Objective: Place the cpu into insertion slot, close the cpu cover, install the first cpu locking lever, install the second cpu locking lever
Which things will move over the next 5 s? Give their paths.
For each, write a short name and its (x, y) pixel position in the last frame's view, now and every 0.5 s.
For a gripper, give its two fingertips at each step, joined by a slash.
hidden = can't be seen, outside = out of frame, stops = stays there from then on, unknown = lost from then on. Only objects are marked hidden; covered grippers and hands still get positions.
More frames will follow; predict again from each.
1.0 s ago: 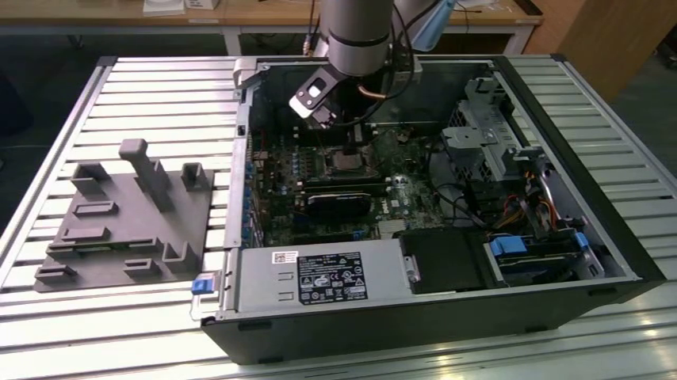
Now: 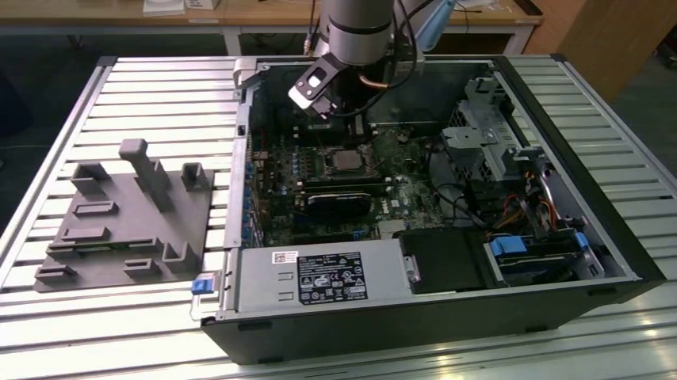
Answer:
gripper: (350, 153)/(350, 153) (351, 149)/(351, 149) (351, 145)/(351, 145) (351, 143)/(351, 143) (352, 143)/(351, 142) (352, 143)/(351, 142) (352, 142)/(351, 142) (352, 141)/(352, 141) (352, 141)/(352, 141) (355, 141)/(355, 140) (360, 140)/(360, 140)

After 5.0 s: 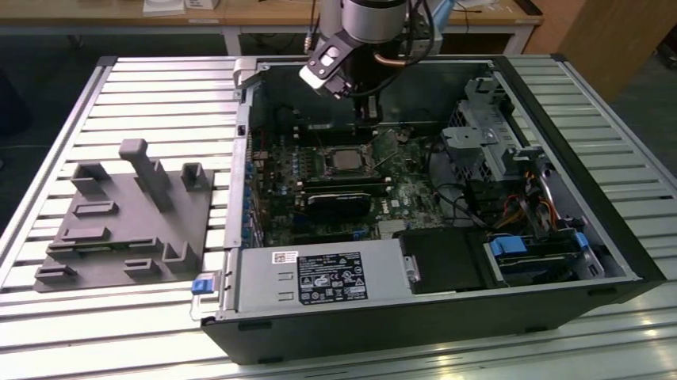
gripper: (360, 140)/(360, 140) (368, 140)/(368, 140) (375, 140)/(375, 139) (383, 139)/(383, 139) (389, 139)/(389, 139) (395, 138)/(395, 138) (401, 138)/(401, 138) (406, 138)/(406, 138) (406, 140)/(406, 140) stops

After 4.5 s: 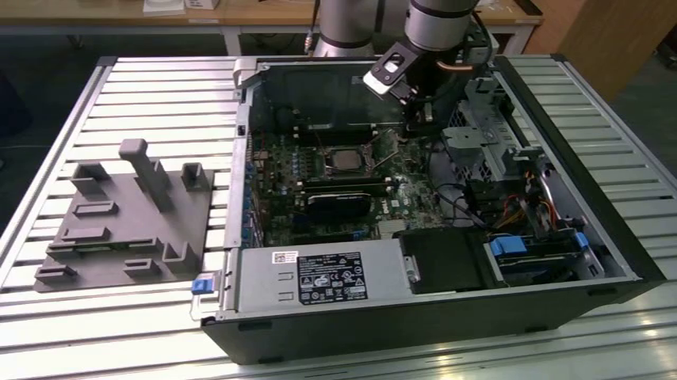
gripper: (406, 142)/(406, 142) (406, 143)/(406, 143) (406, 144)/(406, 144) (405, 146)/(405, 146) (405, 147)/(405, 147) (404, 147)/(404, 147) (402, 147)/(401, 147) (399, 147)/(399, 147) (396, 147)/(396, 147) (393, 148)/(392, 147) (389, 148)/(388, 148)

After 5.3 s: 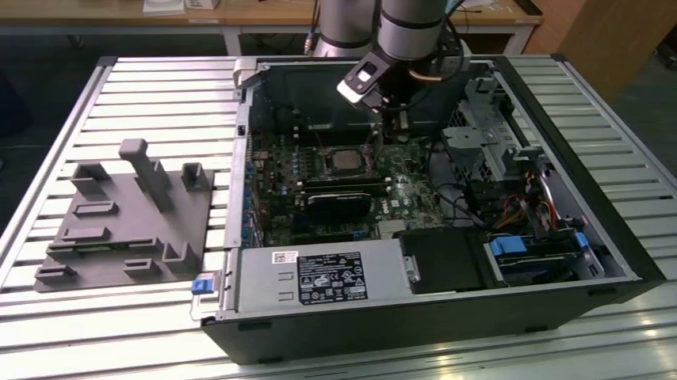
metal CPU cover frame: (374, 145) (370, 145) (366, 145) (358, 151) (350, 157) stops
gripper: (386, 148)/(386, 148) (381, 149)/(381, 148) (376, 149)/(375, 149) (372, 149)/(371, 149) (368, 149)/(368, 149) (364, 150)/(364, 149) (362, 150)/(361, 150) (358, 150)/(358, 150) (355, 152)/(355, 152) (351, 154)/(351, 153) (350, 155)/(349, 154)

